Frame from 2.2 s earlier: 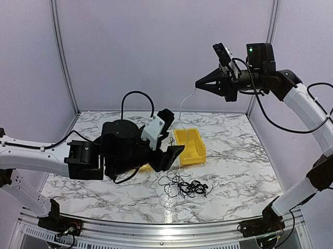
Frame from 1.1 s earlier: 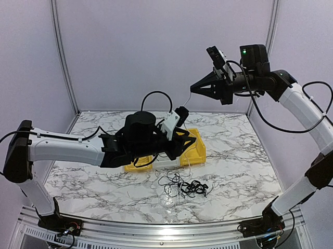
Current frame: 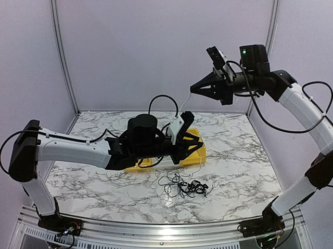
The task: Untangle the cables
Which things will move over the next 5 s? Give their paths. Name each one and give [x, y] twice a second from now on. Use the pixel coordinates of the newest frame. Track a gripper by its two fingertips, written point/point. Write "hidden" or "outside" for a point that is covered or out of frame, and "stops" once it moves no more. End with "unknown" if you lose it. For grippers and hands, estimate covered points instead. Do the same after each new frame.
long white cable: [193, 142] [198, 147] [200, 150] [198, 147] [194, 140] [191, 136] [190, 134] [190, 135] [188, 136] [170, 137] [144, 141]
robot's left gripper: [199, 140]/[202, 145] [204, 146]/[207, 154] [207, 159]/[209, 165] [206, 162]/[207, 168] [203, 154]/[205, 158] [181, 143]/[190, 150] [194, 128]/[204, 133] [190, 133]/[198, 136] [195, 134]/[196, 135] [173, 125]/[174, 125] [145, 121]/[145, 121]
robot's right gripper: [191, 90]/[191, 90] [189, 94]/[189, 94] [191, 94]/[191, 94] [195, 93]/[195, 93] [201, 88]/[201, 88] [201, 86]/[201, 86] [201, 86]/[201, 86] [201, 87]/[201, 87] [201, 86]/[201, 86] [204, 130]/[205, 129] [212, 149]/[214, 143]

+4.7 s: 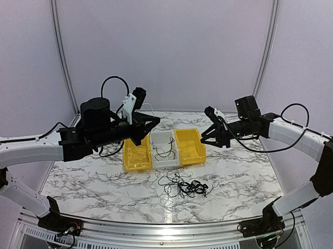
long white cable: [154, 136] [135, 145] [133, 146] [134, 138] [135, 141] [136, 148] [137, 151] stops
robot's left gripper: [159, 120]/[159, 120] [135, 117]/[135, 117] [134, 126]/[134, 126] [136, 118]/[136, 118] [136, 118]/[136, 118] [142, 139]/[142, 139] [142, 149]/[142, 149] [145, 145]/[145, 145] [140, 148]/[144, 149] [129, 126]/[137, 128] [145, 152]/[152, 158]
robot's right gripper: [202, 141]/[203, 136] [221, 153]/[224, 147] [225, 152]/[228, 147] [224, 153]/[228, 148] [225, 154]/[228, 149] [225, 154]/[228, 148] [225, 155]/[228, 150] [225, 157]/[228, 152] [225, 158]/[228, 153] [224, 159]/[227, 153] [209, 154]/[211, 148]

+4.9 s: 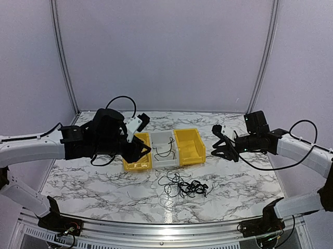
short white cable: [166, 201] [166, 201] [167, 201] [170, 181] [156, 116] [124, 108] [131, 127] [139, 143] [138, 149] [138, 149] hidden
robot's left gripper: [142, 144]/[150, 150] [158, 189]/[164, 198] [165, 198]/[167, 204] [168, 176]/[168, 176] [151, 110]/[151, 110] [119, 102]/[119, 102] [126, 119]/[126, 119] [134, 130]/[134, 130] [136, 147]/[136, 147] [134, 143]/[141, 145] [140, 142]/[149, 148]
robot's right gripper: [212, 153]/[214, 147] [205, 161]/[206, 155] [205, 163]/[206, 157] [204, 156]/[204, 150] [204, 157]/[204, 151] [209, 164]/[210, 158] [209, 165]/[210, 159] [209, 166]/[210, 160] stops

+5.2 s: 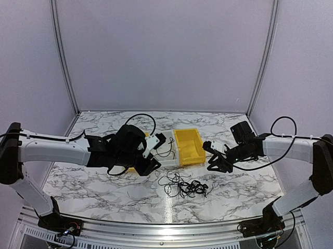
long thin black cable: [173, 184] [173, 184] [173, 168] [172, 151] [171, 153] [169, 157] [168, 149] [180, 131] [202, 103] [199, 106] [194, 119]
robot's left gripper: [152, 157]/[160, 166] [163, 174]/[167, 182] [166, 166]/[166, 166] [168, 132]/[169, 132] [169, 129]/[169, 129] [167, 129]/[168, 130] [168, 145]/[173, 146] [160, 170]/[163, 171] [151, 176]/[157, 178] [149, 174]/[155, 176] [149, 172]/[156, 174]
robot's right gripper: [208, 169]/[209, 163] [209, 169]/[210, 163] [209, 169]/[210, 163] [198, 113]/[198, 104] [180, 141]/[177, 128] [175, 134]/[175, 134] [176, 124]/[176, 124] [200, 81]/[200, 81] [222, 57]/[222, 56] [222, 56]/[222, 56] [213, 74]/[213, 74]

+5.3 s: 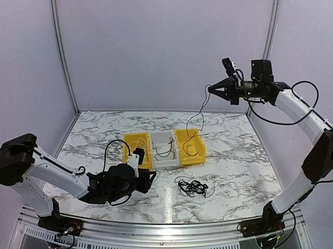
long thin black cable: [197, 126] [192, 135] [191, 142] [189, 147] stops
short thin black cable: [199, 189] [199, 189] [199, 189] [199, 189] [199, 189] [199, 189] [199, 189] [199, 189] [199, 189] [189, 179] [176, 164]
thick black cable bundle: [193, 188] [193, 188] [193, 188] [193, 188] [193, 188] [193, 188] [193, 188] [193, 188] [193, 188] [185, 189] [174, 186]
robot's left gripper: [149, 172]/[156, 174] [149, 172]/[156, 174] [147, 171]/[154, 173] [136, 159]/[145, 159] [130, 156]/[140, 157] [125, 151]/[144, 155] [141, 151]/[160, 159] [153, 158]/[171, 163] [154, 159]/[172, 164] [154, 162]/[167, 173] [163, 151]/[176, 163]
robot's right gripper: [209, 90]/[209, 90] [203, 100]/[203, 100] [200, 111]/[200, 111] [189, 132]/[189, 132] [185, 147]/[185, 147] [194, 147]/[197, 141] [218, 182]/[218, 174] [216, 194]/[212, 183] [213, 194]/[213, 193] [195, 158]/[195, 158] [180, 131]/[180, 131]

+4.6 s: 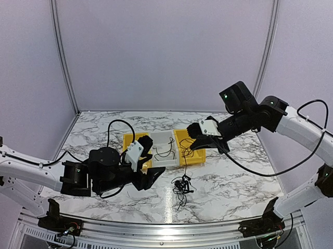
short thin black cable: [185, 175] [173, 159] [191, 118] [194, 107] [189, 117] [188, 117] [201, 83] [181, 92] [192, 113] [186, 118] [188, 128]
thick black cable bundle: [182, 189] [171, 185] [184, 170] [187, 162] [184, 164] [181, 166] [173, 180] [170, 183] stops
robot's left gripper: [152, 157]/[165, 169] [168, 156]/[180, 166] [165, 182]/[171, 188] [157, 178]/[166, 186] [170, 137]/[184, 145] [186, 140]/[190, 142] [170, 179]/[171, 180] [157, 173]/[164, 177] [154, 171]/[163, 176] [151, 172]/[159, 176] [148, 172]/[157, 176]
robot's right gripper: [191, 148]/[191, 148] [179, 127]/[179, 126] [203, 65]/[203, 65] [203, 58]/[203, 58] [196, 74]/[196, 74] [192, 74]/[192, 74] [213, 32]/[213, 32] [203, 57]/[203, 57] [198, 73]/[198, 73] [199, 84]/[199, 84] [197, 106]/[197, 106]

